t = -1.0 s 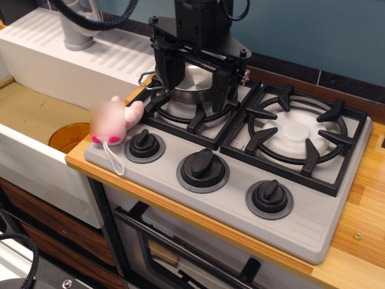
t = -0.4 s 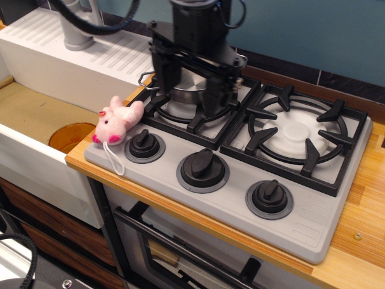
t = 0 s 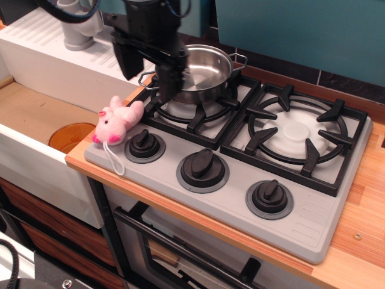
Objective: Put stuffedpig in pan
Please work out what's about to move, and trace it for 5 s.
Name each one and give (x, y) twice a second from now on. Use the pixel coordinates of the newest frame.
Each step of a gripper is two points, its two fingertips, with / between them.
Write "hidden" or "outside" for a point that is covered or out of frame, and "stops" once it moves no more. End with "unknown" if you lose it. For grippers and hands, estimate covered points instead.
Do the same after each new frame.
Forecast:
pink stuffed pig: (117, 121) (117, 121) (115, 123) (112, 126) (109, 121) (103, 115) (126, 82) (155, 42) (173, 30) (181, 62) (183, 69)
black robot gripper: (131, 79)/(167, 102) (105, 83)/(135, 105) (93, 100)/(120, 119) (89, 116)/(114, 134) (91, 120)/(112, 137) (85, 112)/(106, 128) (109, 79)/(129, 94) (139, 39)/(160, 54) (155, 26)/(176, 41) (159, 26)/(190, 45) (168, 29)/(202, 48)

